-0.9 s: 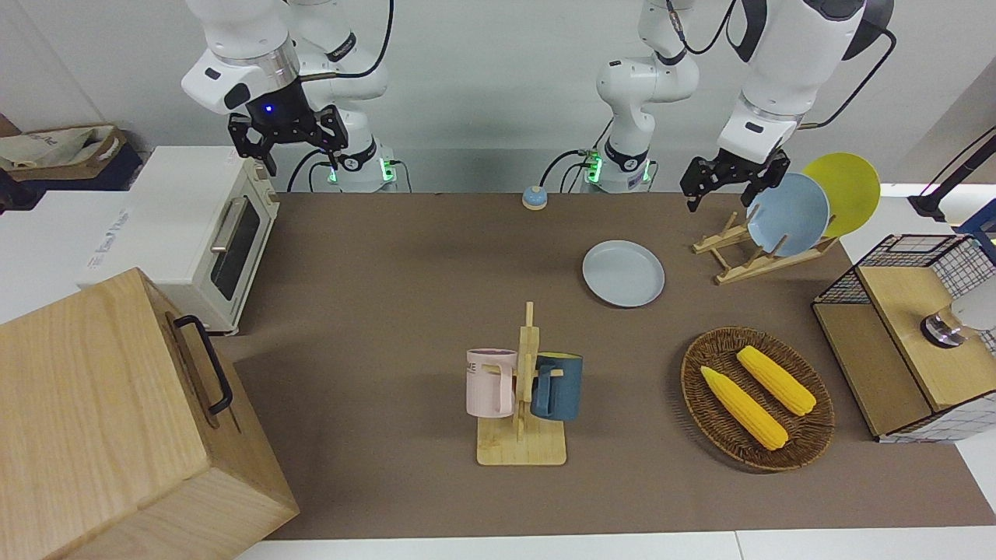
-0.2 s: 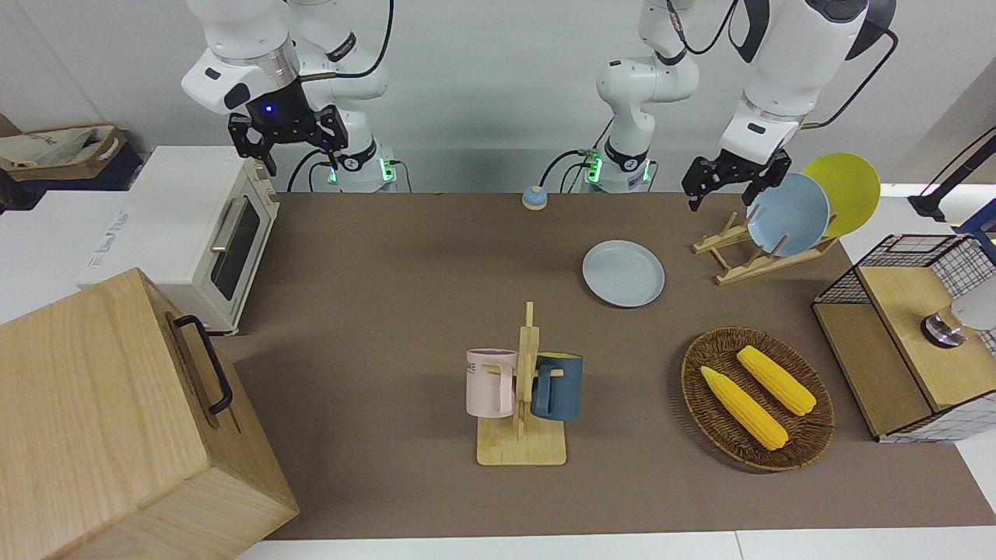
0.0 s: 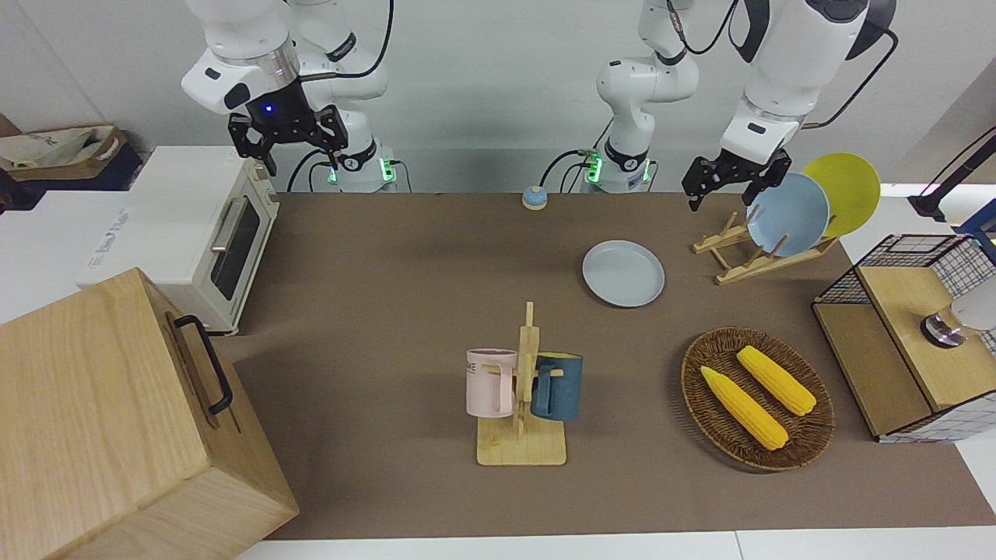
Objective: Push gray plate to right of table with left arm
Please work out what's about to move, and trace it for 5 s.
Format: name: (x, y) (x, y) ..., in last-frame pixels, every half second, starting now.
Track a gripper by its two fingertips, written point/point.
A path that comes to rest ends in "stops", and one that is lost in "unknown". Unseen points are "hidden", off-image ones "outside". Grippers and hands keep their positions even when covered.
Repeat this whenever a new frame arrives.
gray plate: (622, 272) (622, 272) (622, 272) (622, 272) (622, 272) (622, 272) (622, 272) (625, 272) (626, 272) (623, 274) (585, 277)
robot's left gripper: (695, 207)/(744, 202) (695, 202)/(742, 196) (689, 199)/(732, 193) (670, 228)/(709, 222) (660, 242)/(696, 235) (651, 263)/(684, 256) (649, 268)/(672, 263) (656, 267)/(658, 267) (657, 267)/(658, 267) (655, 267)/(656, 267) (616, 269)/(617, 269)

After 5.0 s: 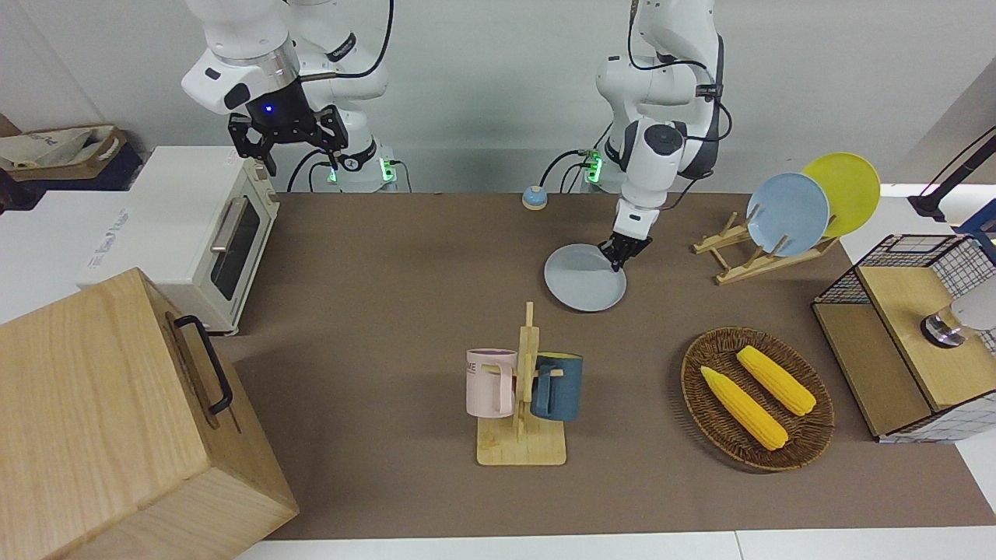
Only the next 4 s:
gray plate: (585, 277) (544, 280) (519, 281) (495, 283) (472, 285) stops
robot's left gripper: (616, 269)/(617, 269) (572, 269)/(573, 268) (526, 269)/(527, 268) (503, 269)/(504, 269) (488, 276)/(508, 267) (488, 273)/(519, 259) (518, 266)/(554, 254) (584, 251)/(625, 243) (642, 231)/(687, 227)

